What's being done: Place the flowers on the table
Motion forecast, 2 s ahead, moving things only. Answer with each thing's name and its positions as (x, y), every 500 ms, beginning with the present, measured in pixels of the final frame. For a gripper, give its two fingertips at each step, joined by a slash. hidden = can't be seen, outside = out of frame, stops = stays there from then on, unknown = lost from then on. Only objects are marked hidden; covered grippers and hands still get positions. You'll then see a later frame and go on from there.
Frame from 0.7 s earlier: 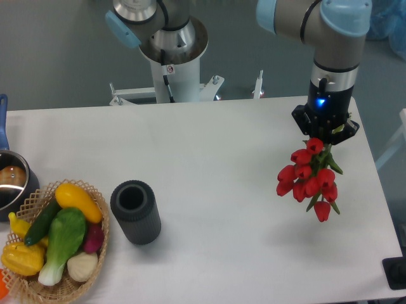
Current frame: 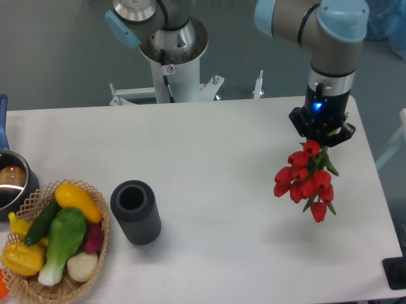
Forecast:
red tulip bouquet: (310, 175) (287, 193) (259, 213) (243, 220) (239, 218)
gripper: (316, 151)/(316, 151) (298, 165)/(298, 165) (271, 187)/(266, 185) (281, 191)/(249, 177) (310, 192)/(274, 179)

